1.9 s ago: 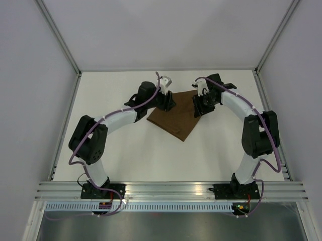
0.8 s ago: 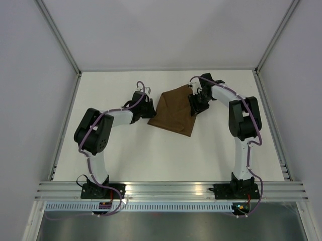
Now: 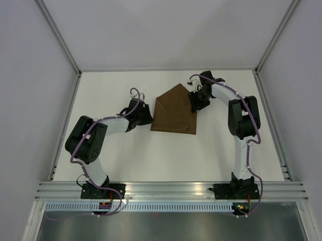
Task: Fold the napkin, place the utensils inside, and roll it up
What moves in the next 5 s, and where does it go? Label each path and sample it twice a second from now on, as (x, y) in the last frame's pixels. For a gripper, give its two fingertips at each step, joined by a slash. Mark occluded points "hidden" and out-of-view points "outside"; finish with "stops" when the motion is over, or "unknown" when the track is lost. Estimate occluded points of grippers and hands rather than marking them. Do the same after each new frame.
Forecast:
brown cloth napkin: (175, 111) (175, 111) (175, 111) (175, 111) (175, 111) (175, 111) (176, 110) (178, 112) (180, 113) (181, 115) (182, 116)
robot's left gripper: (146, 120)/(152, 119) (141, 106)/(148, 105) (131, 89)/(141, 88) (128, 87)/(138, 87) (134, 94)/(143, 95) (136, 102)/(145, 103) (148, 118)/(156, 122) (164, 127)/(171, 137) (175, 129)/(179, 139) (178, 128)/(181, 136) (181, 135)/(182, 135)
robot's right gripper: (193, 112)/(199, 109) (201, 106)/(209, 101) (181, 132)/(184, 121) (177, 133)/(178, 124) (177, 131)/(177, 126) (177, 130)/(177, 128) (179, 129)/(179, 128) (180, 131)/(180, 129) (183, 133)/(183, 132) (184, 134)/(184, 133) (185, 135)/(185, 134)

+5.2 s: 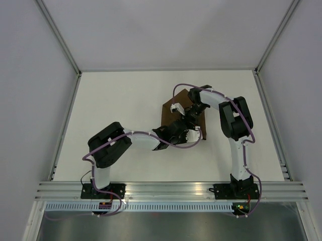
brown cloth napkin: (183, 116) (182, 119) (183, 121) (179, 119) (177, 119) (175, 120) (174, 120) (172, 119) (171, 120) (173, 124) (176, 126)
robot's left gripper: (183, 136)/(183, 136) (185, 139)/(185, 139) (184, 141)/(184, 141) (180, 136)/(180, 136) (179, 136)/(179, 136) (179, 138)/(179, 138) (177, 137)/(177, 137) (175, 136)/(176, 136) (170, 124)/(172, 126) (150, 101)/(155, 103) (157, 117)/(164, 123)
robot's right gripper: (186, 135)/(186, 135) (190, 138)/(190, 134) (195, 127)/(196, 122) (200, 129)/(202, 123) (189, 140)/(190, 130) (182, 141)/(182, 132) (179, 137)/(179, 134) (178, 137)/(178, 135) (177, 139)/(177, 137) (178, 141)/(178, 140) (181, 146)/(181, 145)

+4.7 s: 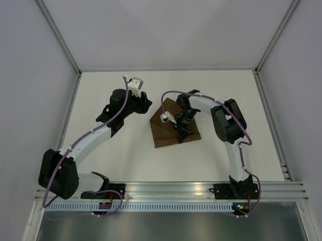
brown cloth napkin: (174, 125) (177, 127) (179, 128) (179, 128) (180, 129) stops
robot's left gripper: (145, 100)/(152, 102) (153, 123)/(160, 129) (172, 139)/(177, 148) (179, 145)/(182, 154) (180, 145)/(182, 148) stops
robot's right gripper: (179, 143)/(179, 141) (182, 147)/(182, 146) (182, 147)/(182, 147) (182, 147)/(182, 147) (182, 147)/(182, 147) (184, 147)/(184, 146) (185, 133)/(186, 129) (194, 129)/(197, 123) (192, 143)/(193, 134) (185, 151)/(185, 143) (183, 148)/(183, 145)

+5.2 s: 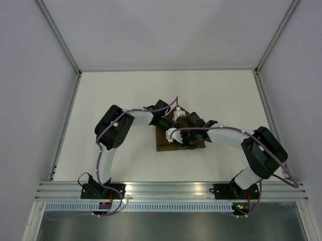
robot's left gripper: (179, 144)/(181, 145) (166, 120)/(170, 122) (158, 120)/(164, 125) (173, 142)/(178, 150) (178, 142)/(182, 151) (181, 143)/(184, 150) (184, 146)/(185, 149) (185, 146)/(186, 148) stops
robot's right gripper: (183, 149)/(182, 146) (183, 149)/(183, 147) (183, 148)/(183, 146) (183, 148)/(183, 147) (184, 149)/(184, 148) (184, 149)/(184, 148) (185, 149)/(185, 148) (185, 143)/(185, 140) (191, 127)/(192, 121) (194, 142)/(196, 132) (186, 151)/(187, 141)

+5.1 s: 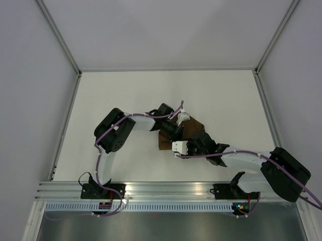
robot's left gripper: (184, 146)/(185, 147) (182, 146)/(183, 147) (175, 126)/(178, 129) (155, 112)/(161, 115) (165, 130)/(171, 136) (178, 144)/(182, 152) (180, 146)/(183, 153) (183, 148)/(184, 150) (185, 147)/(185, 149) (185, 144)/(186, 146) (186, 144)/(187, 145)
robot's right gripper: (185, 150)/(186, 142) (185, 148)/(184, 145) (184, 149)/(183, 146) (183, 147)/(183, 145) (183, 148)/(183, 146) (184, 150)/(184, 149) (184, 149)/(184, 149) (185, 149)/(185, 149) (187, 142)/(187, 137) (200, 124)/(203, 116) (196, 146)/(199, 133)

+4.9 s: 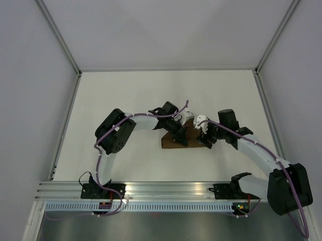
robot's left gripper: (186, 144)/(187, 145) (186, 145)/(186, 145) (184, 145)/(186, 146) (179, 121)/(183, 124) (155, 115)/(162, 118) (170, 136)/(176, 143) (183, 145)/(187, 153) (185, 146)/(185, 147) (186, 145)/(187, 146) (187, 143)/(187, 144) (189, 140)/(190, 141)
robot's right gripper: (198, 142)/(201, 130) (190, 150)/(191, 137) (190, 147)/(190, 142) (188, 151)/(188, 147) (188, 150)/(187, 146) (187, 148)/(187, 146) (187, 148)/(187, 147) (187, 148)/(187, 147) (189, 148)/(189, 144) (190, 128)/(193, 121) (205, 128)/(211, 118)

